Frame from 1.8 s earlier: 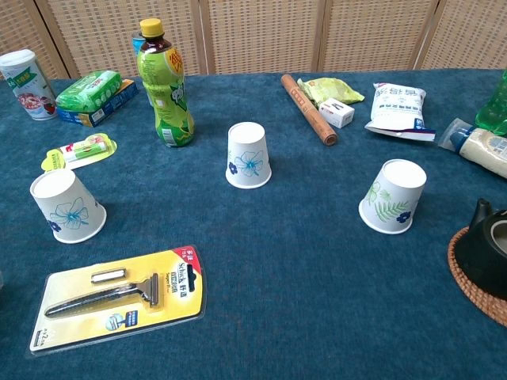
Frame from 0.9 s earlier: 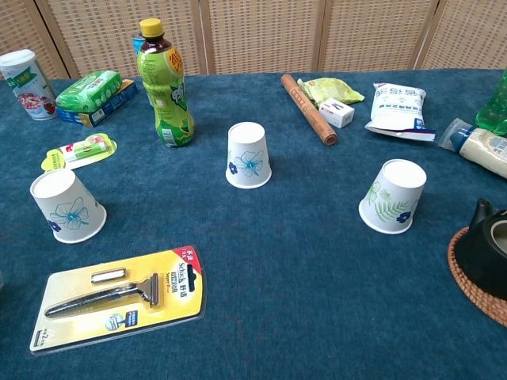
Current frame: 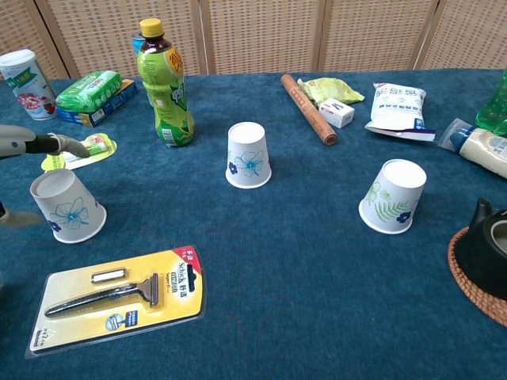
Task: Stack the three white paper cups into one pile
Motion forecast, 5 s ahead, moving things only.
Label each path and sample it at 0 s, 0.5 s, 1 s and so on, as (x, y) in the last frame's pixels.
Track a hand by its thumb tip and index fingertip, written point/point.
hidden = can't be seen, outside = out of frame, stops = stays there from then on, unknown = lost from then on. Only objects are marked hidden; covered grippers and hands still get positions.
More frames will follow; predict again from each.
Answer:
white paper cup with blue flower: (69, 207) (69, 207) (65, 207) (97, 188) (152, 183) (201, 182) (202, 186) stops
left robot hand: (41, 219)/(88, 154) (56, 218)/(100, 158) (59, 212)/(99, 157) (90, 192)/(128, 135) (147, 186)/(179, 133) (200, 185)/(227, 135) (194, 186)/(224, 128) (157, 175)/(195, 104) (105, 157)/(154, 74) outside outside

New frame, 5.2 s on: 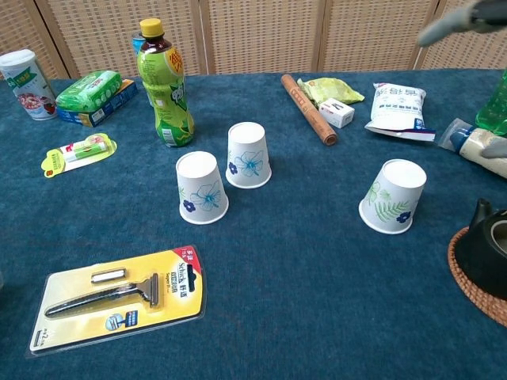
white paper cup with green leaves: (392, 197) (392, 197) (392, 197) (392, 197) (392, 197) (392, 195) (382, 182) (324, 120) (246, 119) (206, 120) (197, 128)
right robot hand: (482, 153)/(421, 42) (391, 125)/(336, 40) (390, 162)/(335, 93) (396, 197)/(335, 129) (399, 209)/(343, 154) (405, 202)/(367, 169) (395, 187)/(359, 158) (338, 125)/(298, 92) (256, 126)/(218, 92) (208, 126)/(180, 97) (195, 135)/(170, 105)

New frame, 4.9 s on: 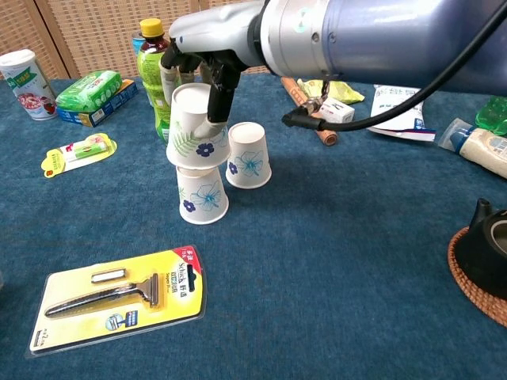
white paper cup with green leaves: (198, 127) (193, 137) (201, 145) (203, 183) stops
white paper cup with blue flower: (248, 156) (248, 156) (248, 156) (248, 156) (248, 156) (248, 156) (248, 156) (248, 156) (248, 156) (251, 154) (264, 118)
right robot hand: (196, 133)/(171, 103) (188, 145)/(163, 116) (195, 152)/(171, 121) (202, 160)/(156, 101) (213, 136)/(161, 78) (232, 146)/(183, 96) (244, 156)/(194, 107) (250, 162)/(207, 121) (251, 164)/(219, 135) (250, 155)/(227, 134) (265, 118)/(239, 97)

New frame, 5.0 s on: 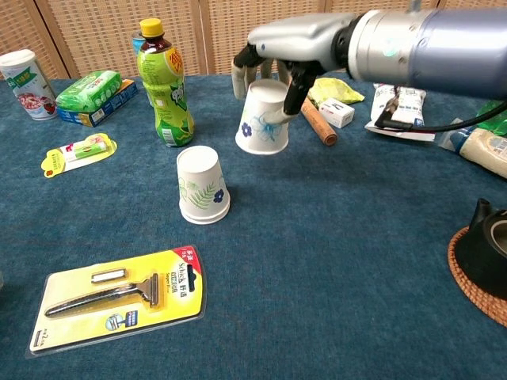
white paper cup with blue flower: (264, 118) (237, 120) (209, 123) (198, 133) (204, 144) (200, 167) (201, 179) stops
right robot hand: (265, 118)/(239, 97) (237, 120)/(207, 97) (207, 124)/(175, 99) (193, 135)/(163, 111) (199, 147)/(172, 123) (202, 162)/(152, 114) (218, 135)/(169, 82) (317, 36)/(273, 0) (435, 28)/(412, 0) outside outside

